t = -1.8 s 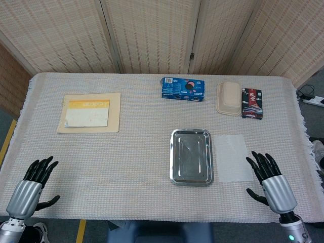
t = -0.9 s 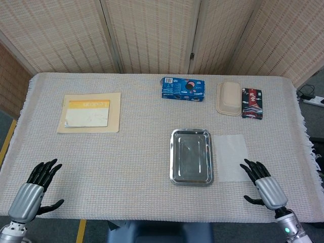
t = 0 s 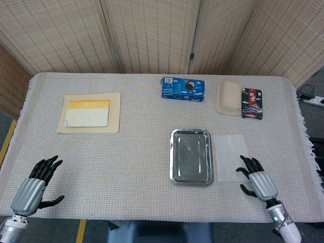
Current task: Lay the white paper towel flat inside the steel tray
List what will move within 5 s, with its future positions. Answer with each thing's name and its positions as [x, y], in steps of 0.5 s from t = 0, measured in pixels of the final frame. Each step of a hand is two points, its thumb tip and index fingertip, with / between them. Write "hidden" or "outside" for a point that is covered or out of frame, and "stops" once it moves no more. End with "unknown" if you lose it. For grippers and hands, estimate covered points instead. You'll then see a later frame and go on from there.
white paper towel: [232, 158] [232, 157] [233, 157] [234, 149] [227, 129] [194, 148] [188, 149] [175, 143] stops
left robot hand: [64, 196]/[63, 160] [61, 194]/[58, 159] [59, 193]/[55, 158] [60, 194]/[57, 159] [59, 194]/[56, 159] stops
right robot hand: [240, 185]/[236, 171] [240, 181]/[236, 171] [241, 174]/[238, 170] [247, 158]/[244, 161] [242, 142]/[236, 143] [207, 154]/[204, 155] [202, 163]/[198, 160] [201, 169]/[195, 151] [205, 162]/[197, 143] [208, 156]/[200, 137] [197, 161]/[190, 144]

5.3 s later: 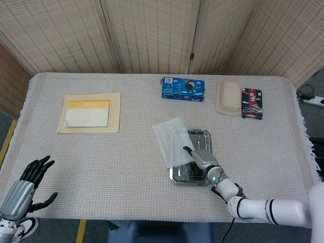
white paper towel: [175, 143] [177, 145] [182, 152] [188, 161] [188, 162] [189, 160] [191, 158] stops
right robot hand: [191, 164]/[183, 148] [191, 165]/[184, 151] [196, 171]/[189, 158] [201, 175]/[194, 164] [194, 169]/[187, 158] [190, 166]/[183, 155] [192, 163]/[185, 153] [194, 161]/[187, 151] [193, 159]/[188, 148] [200, 154]/[191, 139] [253, 175]/[245, 153]

